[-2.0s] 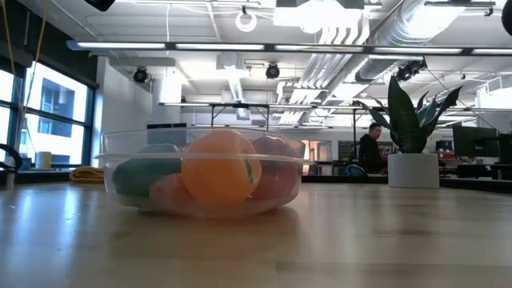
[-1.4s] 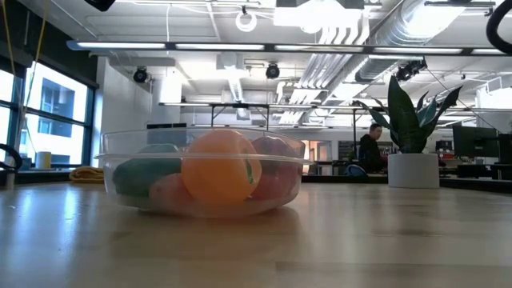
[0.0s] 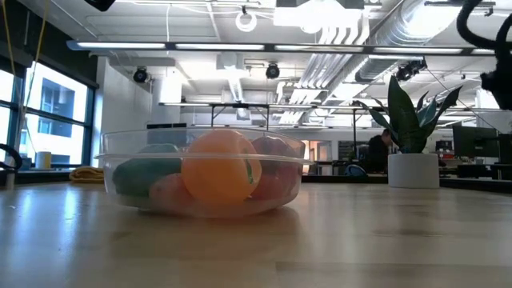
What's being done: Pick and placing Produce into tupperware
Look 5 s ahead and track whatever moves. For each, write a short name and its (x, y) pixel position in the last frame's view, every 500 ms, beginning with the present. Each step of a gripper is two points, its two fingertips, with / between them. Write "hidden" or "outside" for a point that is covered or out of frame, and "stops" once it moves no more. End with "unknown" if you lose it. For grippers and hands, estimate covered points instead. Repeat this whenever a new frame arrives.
small pinkish-red fruit: hidden hidden hidden (236, 99) (221, 115) (207, 131) (207, 131) hidden hidden hidden hidden
robot's right gripper: outside (502, 103)/outside (288, 77)/(294, 88) (216, 106)/(219, 115) (201, 137)/(202, 142) (198, 144)/(199, 147) (198, 144)/(199, 147) (197, 142)/(199, 147) (265, 16)/(261, 38) outside outside

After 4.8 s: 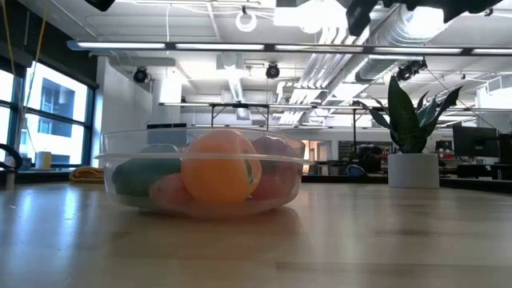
robot's right gripper: outside outside outside outside outside outside (434, 55)/(434, 55) stops

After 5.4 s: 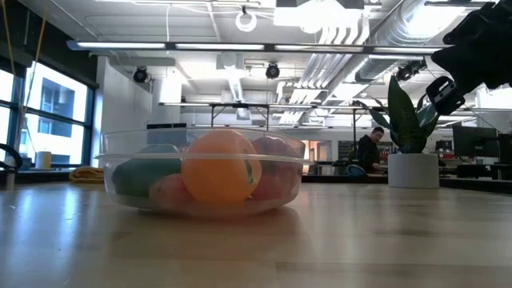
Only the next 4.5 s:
robot's left gripper: outside outside outside outside (85, 26)/(85, 26) (78, 27)/(78, 27) stops

